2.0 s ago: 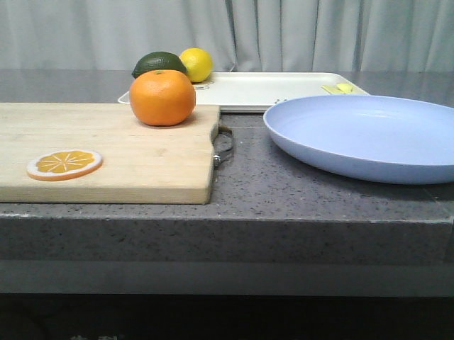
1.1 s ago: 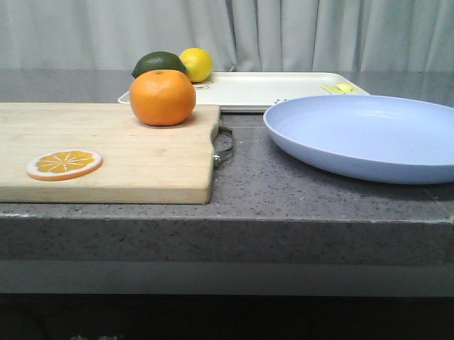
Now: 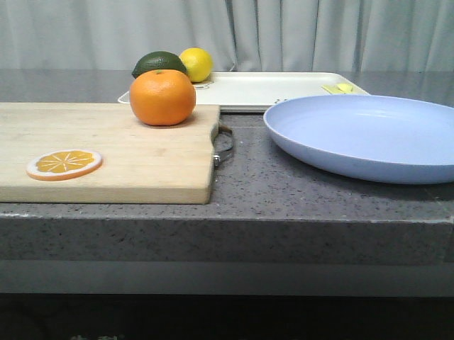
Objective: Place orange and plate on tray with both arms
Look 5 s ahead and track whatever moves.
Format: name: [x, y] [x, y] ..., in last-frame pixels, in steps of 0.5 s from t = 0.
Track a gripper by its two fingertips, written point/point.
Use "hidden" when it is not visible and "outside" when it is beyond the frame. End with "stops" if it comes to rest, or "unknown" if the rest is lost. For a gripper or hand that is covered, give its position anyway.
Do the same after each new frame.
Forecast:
whole orange: [162, 98] [162, 98] [162, 98] [162, 98] [162, 98] [161, 98] [208, 79] [306, 103] [352, 114] [356, 114] [356, 114]
robot's left gripper: outside outside outside [34, 11]/[85, 16] [138, 58]/[184, 67] [154, 97]/[196, 108] [210, 67]/[250, 75] [326, 95]/[373, 109] [349, 107]/[403, 124] [343, 2]/[411, 4] outside

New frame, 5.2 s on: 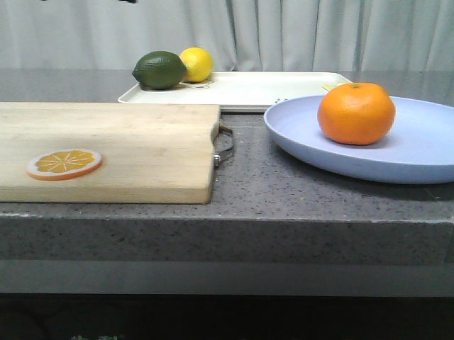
whole orange: [356, 114] [356, 114] [356, 114] [355, 111] [349, 108] [333, 85] [311, 29] [295, 48] [290, 63] [286, 76] [285, 79]
light blue plate: [377, 138] [377, 138] [377, 138] [377, 137] [373, 128] [361, 93] [301, 36] [270, 53] [265, 69] [262, 81] [262, 84]
robot's right gripper: outside outside outside outside outside outside [394, 45]/[396, 48] [343, 55]/[346, 58] [340, 66]/[342, 67] [333, 78]/[339, 82] [331, 66]/[351, 78]

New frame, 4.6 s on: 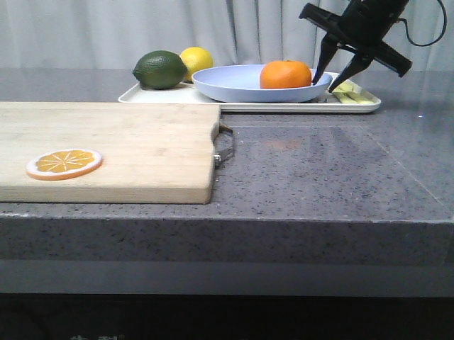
robot's right gripper: [329, 76]/[341, 84] [341, 55]/[362, 66] outside outside outside outside outside stops

